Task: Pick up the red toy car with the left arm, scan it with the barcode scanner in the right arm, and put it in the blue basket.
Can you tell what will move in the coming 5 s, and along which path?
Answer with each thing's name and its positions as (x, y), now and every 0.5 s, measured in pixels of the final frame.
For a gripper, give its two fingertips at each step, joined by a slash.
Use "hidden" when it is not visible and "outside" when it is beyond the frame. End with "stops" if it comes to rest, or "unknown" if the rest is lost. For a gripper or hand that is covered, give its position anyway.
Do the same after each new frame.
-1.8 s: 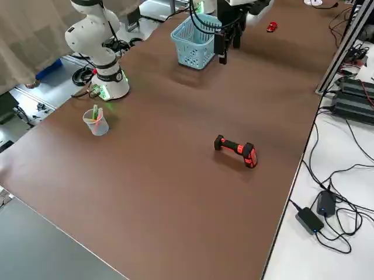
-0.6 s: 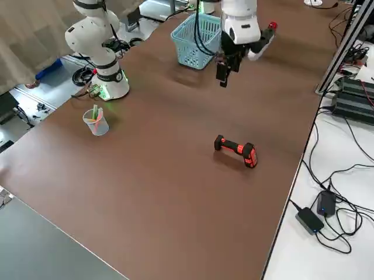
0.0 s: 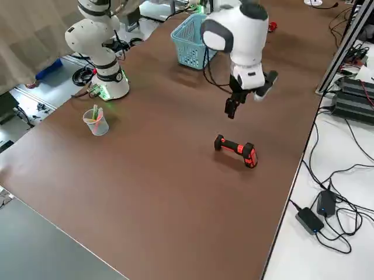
red and black barcode scanner: (238, 151) (238, 151) (238, 151) (238, 151) (238, 151) (238, 151) (238, 151) (238, 138) (239, 116) (237, 89) (233, 60)
red toy car: (272, 27) (272, 27) (272, 27) (272, 27) (272, 27) (272, 27) (272, 27) (275, 23) (280, 17) hidden hidden
robot's left gripper: outside outside (284, 10)/(273, 5) (280, 19)/(269, 16) (278, 24)/(267, 20) (278, 25)/(267, 22) (275, 27)/(269, 25) (279, 23)/(273, 22) (285, 17)/(279, 16) (281, 13)/(275, 11) (274, 5)/(267, 4)
robot's right gripper: (232, 117)/(242, 103) (237, 140)/(246, 126) (236, 150)/(245, 137) (237, 155)/(243, 143) (237, 155)/(243, 144) (237, 154)/(241, 146) (237, 154)/(240, 148) (236, 152)/(239, 147) (237, 124)/(240, 118) (242, 82)/(244, 75) (241, 53)/(243, 45)

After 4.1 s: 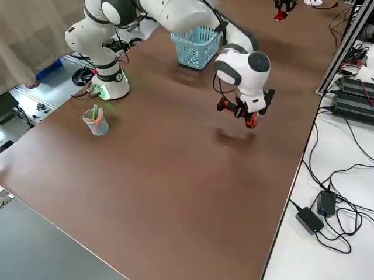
red and black barcode scanner: (240, 111) (236, 83) (232, 54) (228, 26) (229, 24) (230, 23) (230, 23) (229, 25) (228, 26) (229, 46) (231, 70)
robot's left gripper: (285, 17)/(279, 15) (281, 11)/(274, 9) (271, 7)/(264, 5) (265, 15)/(258, 13) (262, 17)/(255, 15) (260, 18)/(253, 16) (261, 17)/(254, 15) (261, 17)/(254, 15) (261, 16)/(254, 15) (251, 18)/(245, 15) (230, 16)/(224, 13)
robot's right gripper: (238, 116)/(241, 110) (242, 75)/(244, 68) (241, 47)/(243, 39) (237, 29)/(239, 21) (236, 21)/(238, 13) (239, 23)/(241, 15) (239, 29)/(241, 21) (238, 30)/(240, 22) (236, 29)/(237, 21) (240, 36)/(242, 28) (236, 61)/(239, 54)

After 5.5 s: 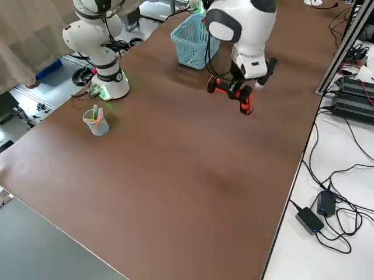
red and black barcode scanner: (233, 94) (231, 113) (228, 129) (225, 133) (221, 136) stops
red toy car: (206, 20) (205, 22) (205, 26) (203, 31) (201, 36) hidden hidden hidden hidden hidden hidden
robot's left gripper: (214, 20)/(209, 18) (210, 25)/(204, 22) (208, 29)/(203, 26) (204, 34)/(200, 31) (204, 39)/(200, 36) (204, 44)/(200, 41) (205, 48)/(201, 44) (207, 48)/(200, 43) (208, 48)/(201, 43) (215, 42)/(206, 36) (227, 24)/(216, 18)
robot's right gripper: (232, 99)/(236, 93) (233, 122)/(237, 116) (226, 132)/(229, 127) (222, 136)/(225, 131) (220, 139)/(223, 134) (220, 140)/(224, 134) (221, 140)/(224, 135) (220, 141)/(225, 134) (219, 142)/(228, 128) (230, 119)/(239, 106) (242, 103)/(251, 90)

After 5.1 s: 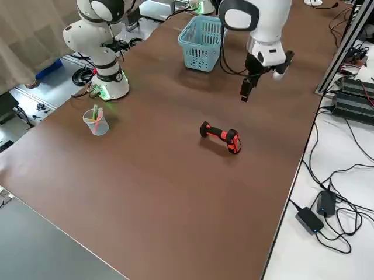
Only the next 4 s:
robot's left gripper: (229, 20)/(219, 15) outside outside outside outside outside outside outside outside
robot's right gripper: (244, 100)/(253, 86) (249, 86)/(261, 73) (252, 62)/(266, 50) (234, 33)/(251, 21) (211, 41)/(226, 29) (201, 44)/(218, 33) (203, 55)/(221, 43) (208, 61)/(225, 48) (211, 61)/(228, 47)

